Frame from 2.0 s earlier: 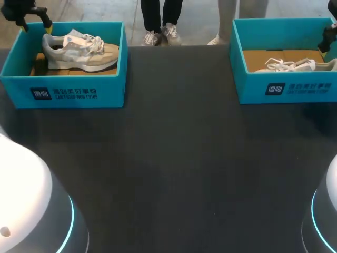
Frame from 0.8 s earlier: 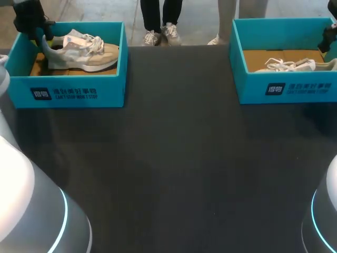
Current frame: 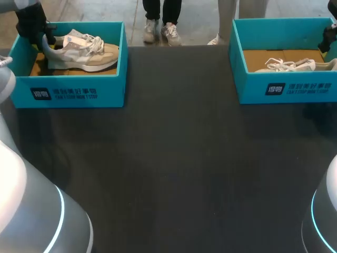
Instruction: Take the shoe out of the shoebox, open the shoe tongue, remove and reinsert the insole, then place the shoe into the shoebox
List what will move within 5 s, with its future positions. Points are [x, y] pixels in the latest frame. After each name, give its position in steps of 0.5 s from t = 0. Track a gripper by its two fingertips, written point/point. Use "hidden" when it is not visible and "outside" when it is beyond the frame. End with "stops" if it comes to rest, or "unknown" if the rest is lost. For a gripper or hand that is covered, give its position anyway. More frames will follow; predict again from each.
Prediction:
beige and white sneaker: [79, 52] [78, 52] [75, 47] [69, 36] [63, 17] [61, 12] [59, 6] [60, 6] [61, 6] [64, 8] [69, 16]
robot's left gripper: [52, 50]/[40, 49] [50, 52]/[42, 51] [47, 48]/[43, 47] [39, 37]/[35, 37] [30, 17]/[26, 17] [23, 4]/[19, 4] [22, 5]/[18, 5] [22, 7]/[19, 6] [26, 10]/[22, 10] [27, 8]/[24, 7] [30, 15]/[26, 15]

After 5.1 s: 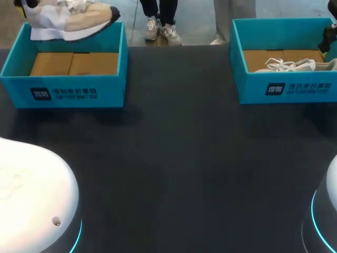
beige and white sneaker: [70, 18] [74, 26] [87, 43] [106, 66] [122, 82] [132, 86] [142, 90] [154, 98] [167, 110] [180, 121] [183, 134]
robot's left gripper: [31, 17]/[27, 16] [32, 26]/[27, 25] [44, 43]/[39, 42] [59, 64]/[54, 63] [82, 78]/[78, 77] [93, 82]/[88, 81] [96, 81]/[92, 80] [103, 88]/[98, 87] [117, 99]/[112, 98] [128, 113]/[124, 112] [134, 129]/[130, 129]

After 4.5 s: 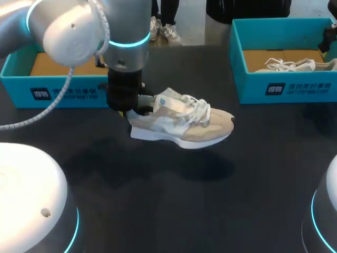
beige and white sneaker: [180, 121] [183, 134] [186, 145] [187, 150] [186, 153] stops
robot's left gripper: [128, 113]/[124, 112] [134, 129]/[130, 129] [139, 137]/[135, 136] [141, 140]/[137, 139] [151, 138]/[131, 134] [150, 130]/[122, 129] [136, 116]/[108, 123] [112, 115]/[85, 130] [95, 120]/[72, 140] [94, 121]/[73, 143] [92, 119]/[78, 148]

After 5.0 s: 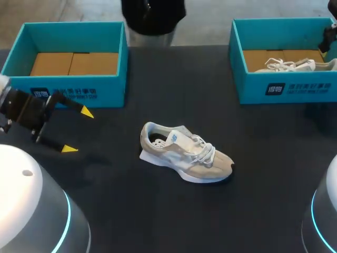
robot's left gripper: [92, 119]/[78, 148] [83, 121]/[77, 151] [76, 124]/[72, 153] [74, 123]/[68, 150] [70, 126]/[65, 153] [70, 126]/[66, 152] [73, 132]/[69, 157] [73, 132]/[69, 157] [77, 132]/[73, 157] [91, 127]/[86, 151] [106, 122]/[98, 145]

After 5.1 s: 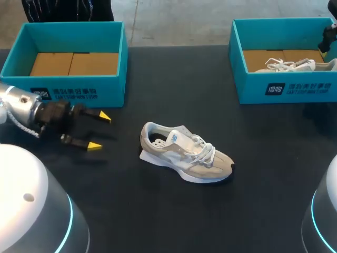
beige and white sneaker: [186, 154] [186, 154] [186, 154] [186, 154] [186, 154] [186, 154] [186, 154] [186, 154] [180, 154] [170, 153] [164, 154]
robot's left gripper: [109, 122]/[101, 145] [124, 119]/[114, 141] [135, 118]/[124, 138] [143, 118]/[132, 138] [152, 123]/[140, 142] [157, 129]/[145, 147] [159, 131]/[146, 149] [158, 133]/[148, 148] [149, 136]/[142, 152] [137, 139]/[133, 155] [130, 144]/[128, 161]

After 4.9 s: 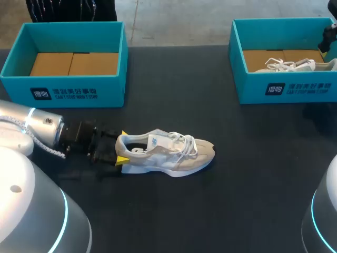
robot's left gripper: [131, 142]/[128, 159] [129, 145]/[128, 163] [127, 145]/[126, 168] [127, 148]/[126, 168] stops
robot's right gripper: [323, 55]/outside [323, 55]/outside [323, 55]/outside [323, 55]/outside [323, 55]/outside [323, 55]/outside [314, 57]/outside [282, 59]/[312, 53] [253, 81]/[282, 77] [230, 102]/[259, 99] [227, 102]/[256, 98]

